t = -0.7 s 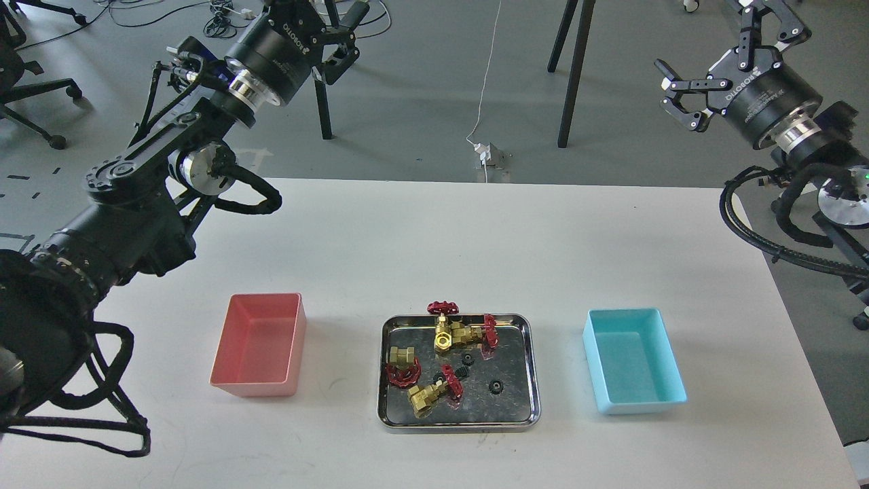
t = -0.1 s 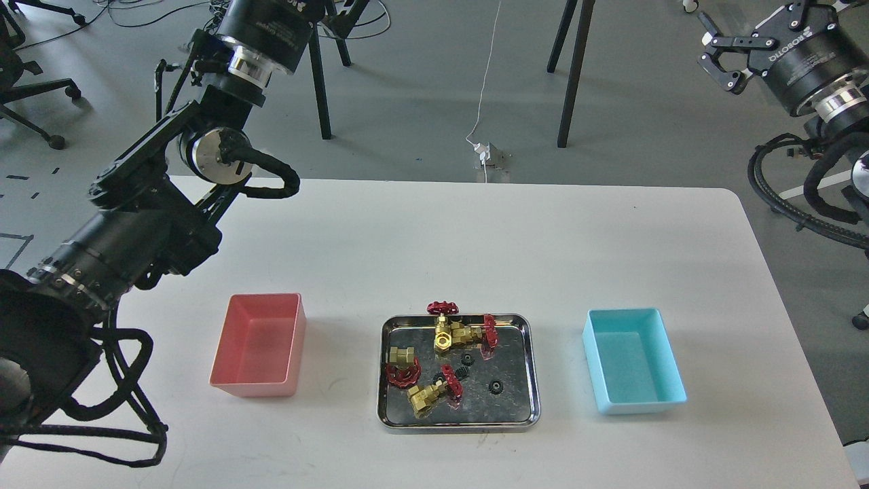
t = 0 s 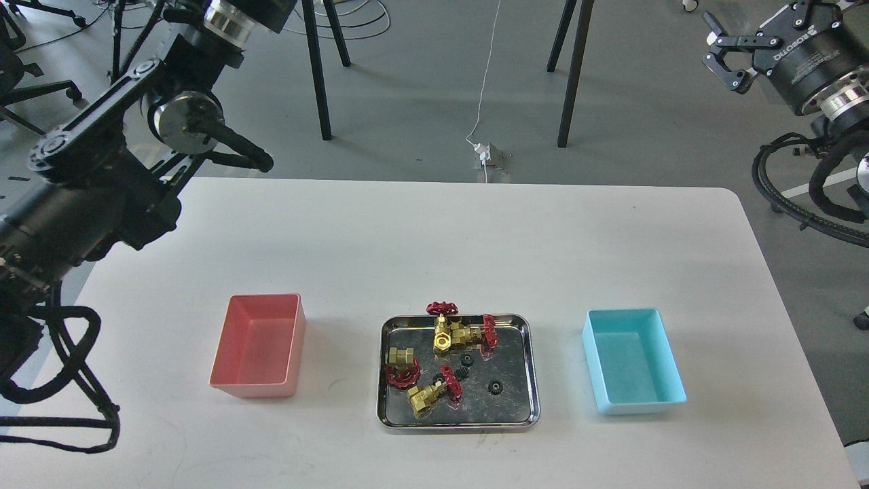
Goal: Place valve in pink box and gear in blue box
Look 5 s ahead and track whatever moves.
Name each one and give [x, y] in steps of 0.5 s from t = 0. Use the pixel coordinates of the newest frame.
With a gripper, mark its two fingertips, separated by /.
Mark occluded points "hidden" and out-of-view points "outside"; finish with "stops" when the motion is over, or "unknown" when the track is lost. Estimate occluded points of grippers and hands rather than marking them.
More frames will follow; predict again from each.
brass valve with red handwheel: [402, 367] [402, 367] [402, 367] [402, 367] [391, 344] [355, 286] [317, 303] [294, 320] [273, 337] [273, 328] [273, 327]
robot's left gripper: outside [449, 296]/[420, 252] [395, 359]/[381, 309] [412, 359]/[403, 330] [409, 340]/[408, 338] [363, 262]/[362, 260] [249, 307]/[248, 304] [257, 321]/[254, 315] [291, 319]/[269, 280] outside/[258, 12] outside/[315, 8]
robot's right gripper: outside/[716, 7] outside outside outside outside/[674, 13] outside outside outside outside [504, 207]/[548, 203] [504, 399]/[521, 370]

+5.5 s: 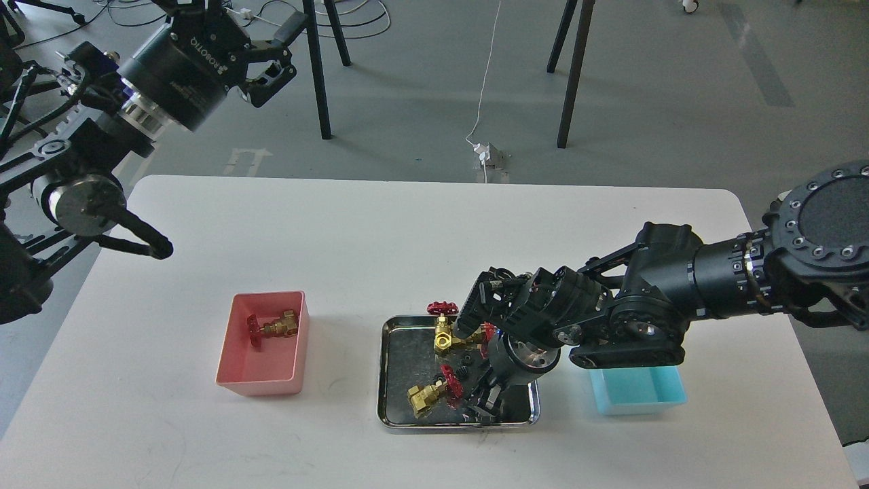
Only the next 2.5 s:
small black gear: hidden hidden hidden [568, 333] [639, 335] [626, 341]
robot's left gripper: outside/[304, 24] outside/[314, 31] outside/[317, 40] outside/[334, 44] outside/[366, 59] outside/[331, 62]
robot's right gripper: [470, 400]/[483, 372] [483, 400]/[494, 374] [489, 392]/[490, 390] [573, 293]/[574, 293] [642, 347]/[678, 322] [587, 168]/[627, 183]

